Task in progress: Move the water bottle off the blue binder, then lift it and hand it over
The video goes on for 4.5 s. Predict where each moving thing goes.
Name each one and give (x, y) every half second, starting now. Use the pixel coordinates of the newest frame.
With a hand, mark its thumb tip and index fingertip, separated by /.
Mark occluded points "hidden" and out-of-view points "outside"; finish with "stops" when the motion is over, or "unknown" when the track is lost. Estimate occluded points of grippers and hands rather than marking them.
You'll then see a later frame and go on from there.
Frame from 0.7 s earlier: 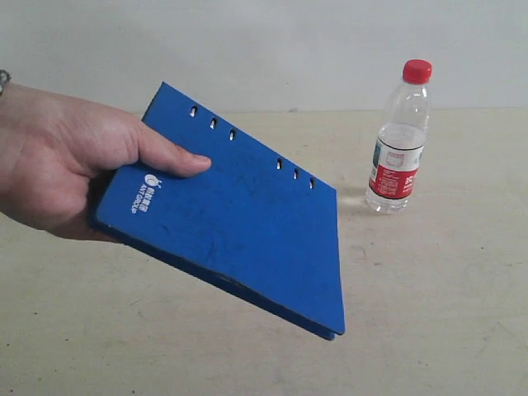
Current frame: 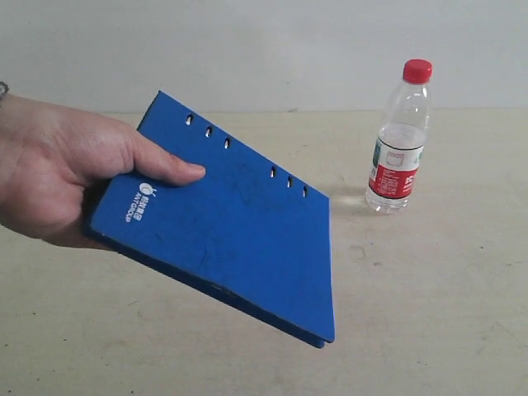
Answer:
blue binder: (226, 218) (224, 200) (220, 182) (217, 157) (215, 123) (197, 93) (166, 68) (145, 49) (120, 23) (107, 31)
human hand: (204, 172)/(192, 224) (199, 153)/(189, 207) (193, 134)/(184, 188) (187, 110)/(180, 163) (182, 76)/(176, 132) (161, 46)/(159, 104) (128, 24)/(132, 81) (107, 8)/(114, 63) (81, 1)/(91, 38) (70, 0)/(79, 46)

